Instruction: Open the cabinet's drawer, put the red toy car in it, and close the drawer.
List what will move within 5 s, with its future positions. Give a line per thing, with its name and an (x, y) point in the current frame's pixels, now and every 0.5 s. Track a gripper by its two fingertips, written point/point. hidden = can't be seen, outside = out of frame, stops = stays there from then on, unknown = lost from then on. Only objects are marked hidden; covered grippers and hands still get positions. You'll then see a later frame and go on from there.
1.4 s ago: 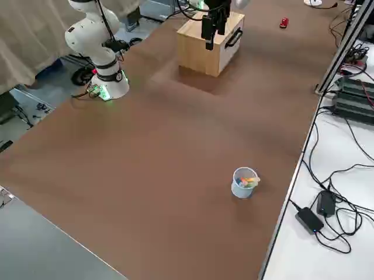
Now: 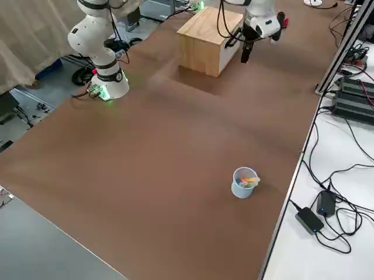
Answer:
robot's left gripper: outside outside outside (252, 2)/(252, 2) (244, 13)/(244, 13) stops
robot's right gripper: (244, 61)/(248, 44) (253, 57)/(258, 37) (252, 46)/(255, 26) (250, 45)/(251, 28) (245, 52)/(244, 35) (239, 55)/(239, 39) (235, 55)/(237, 40) (234, 54)/(235, 38) (234, 53)/(234, 38) (233, 52)/(233, 37) (231, 53)/(231, 38)

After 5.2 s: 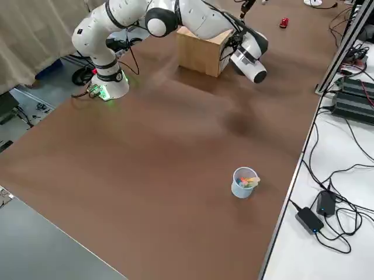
wooden drawer with black handle: (217, 33) (217, 33) (217, 33) (217, 33) (217, 33) (217, 33) (217, 33) (218, 33) (221, 35) (225, 37) (230, 38)
robot's right gripper: (231, 53)/(231, 38) (231, 52)/(230, 37) (230, 48)/(230, 37) (231, 45)/(230, 37) (231, 44)/(231, 40) (231, 43)/(231, 41) (231, 43)/(231, 41) (233, 43)/(233, 42) (237, 45)/(237, 43) (240, 46)/(240, 44) (245, 47)/(245, 46)

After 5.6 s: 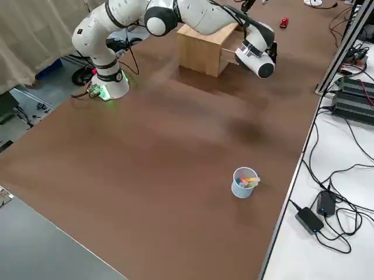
robot's left gripper: (242, 15)/(243, 15) (243, 15)/(243, 15) (243, 15)/(243, 15) (243, 15)/(243, 14) (243, 15)/(243, 14) (249, 9)/(250, 8) outside outside outside (296, 6)/(284, 4) (293, 14)/(281, 12)
robot's right gripper: (250, 48)/(250, 47) (251, 48)/(251, 47) (253, 48)/(253, 48) (254, 49)/(254, 48) (257, 52)/(258, 44) (259, 55)/(260, 39) (262, 58)/(263, 41) (259, 69)/(262, 51) (256, 80)/(257, 60) (243, 87)/(245, 68) (237, 80)/(245, 63)

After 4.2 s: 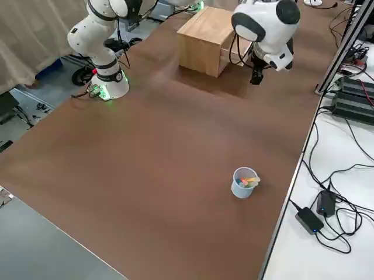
red toy car: hidden hidden hidden (285, 22) (288, 17) (278, 15) (268, 12) (257, 14) (249, 23) (247, 30) (245, 36)
robot's left gripper: (297, 2)/outside (295, 10)/(283, 7) (293, 17)/(281, 14) (291, 21)/(282, 19) (294, 16)/(288, 15) (291, 10)/(284, 9) (276, 9)/(269, 8) (259, 13)/(252, 11) (255, 23)/(248, 21) (249, 31)/(243, 28) (249, 36)/(242, 33)
robot's right gripper: (252, 81)/(253, 62) (241, 84)/(246, 66) (235, 77)/(244, 61) (229, 59)/(241, 45) (225, 58)/(237, 44) (217, 56)/(229, 43) (210, 53)/(222, 40) (211, 53)/(223, 39) (214, 52)/(225, 38) stops

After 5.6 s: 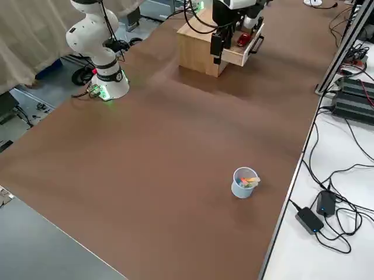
robot's left gripper: (252, 32)/(241, 27) (274, 0)/outside outside outside outside outside outside stops
robot's right gripper: (218, 62)/(227, 48) (214, 61)/(225, 47) (213, 60)/(224, 46) (214, 59)/(224, 45) (215, 58)/(225, 44) (239, 58)/(248, 44) (252, 55)/(261, 41) (253, 51)/(257, 45) (252, 48)/(254, 45) (252, 48)/(253, 46) (249, 48)/(250, 46)

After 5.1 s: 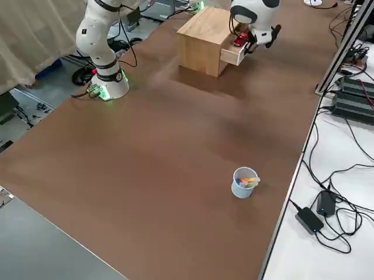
wooden drawer with black handle: (233, 40) (226, 37) (218, 34) stops
robot's right gripper: (248, 47)/(249, 45) (240, 45)/(241, 43) (229, 41)/(230, 39) (229, 42)/(230, 39) (244, 56)/(250, 44) (249, 76)/(258, 64) (247, 75)/(261, 62) (232, 56)/(248, 42) (216, 58)/(231, 44) (210, 56)/(224, 43) (211, 50)/(225, 37)

